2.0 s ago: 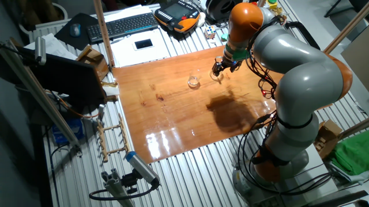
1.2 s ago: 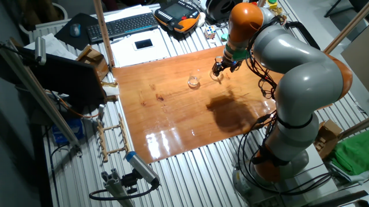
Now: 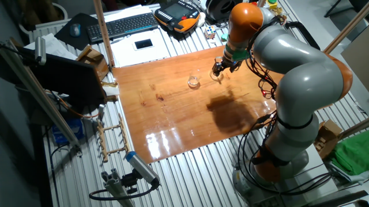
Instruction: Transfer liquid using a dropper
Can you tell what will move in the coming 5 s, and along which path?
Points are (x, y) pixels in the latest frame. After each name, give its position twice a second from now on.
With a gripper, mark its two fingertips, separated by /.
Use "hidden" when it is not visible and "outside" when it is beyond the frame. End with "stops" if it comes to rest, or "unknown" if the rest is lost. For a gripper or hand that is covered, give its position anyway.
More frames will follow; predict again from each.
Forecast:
gripper: (215, 75)/(230, 71) (219, 74)/(226, 73) (221, 74)/(222, 74) (219, 77)/(219, 77) (218, 79)/(218, 79) (218, 79)/(218, 79) (220, 76)/(220, 76) (223, 72)/(223, 72) stops

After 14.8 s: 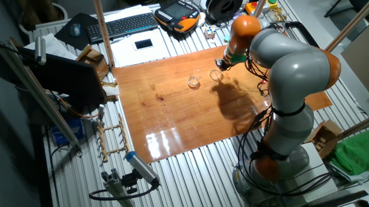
clear plastic dropper: (220, 73) (220, 70) (221, 67) (217, 69) (213, 71) (212, 72) (212, 71) (207, 73) (203, 75) (199, 77) (197, 79)
gripper: (222, 69)/(222, 69) (223, 66)/(223, 66) (223, 64)/(224, 64) (220, 65)/(220, 65) (215, 68)/(215, 68) (215, 68)/(215, 68) (214, 68)/(215, 68) (209, 69)/(209, 69) (204, 72)/(204, 72) (201, 74)/(201, 74) (199, 77)/(199, 77)

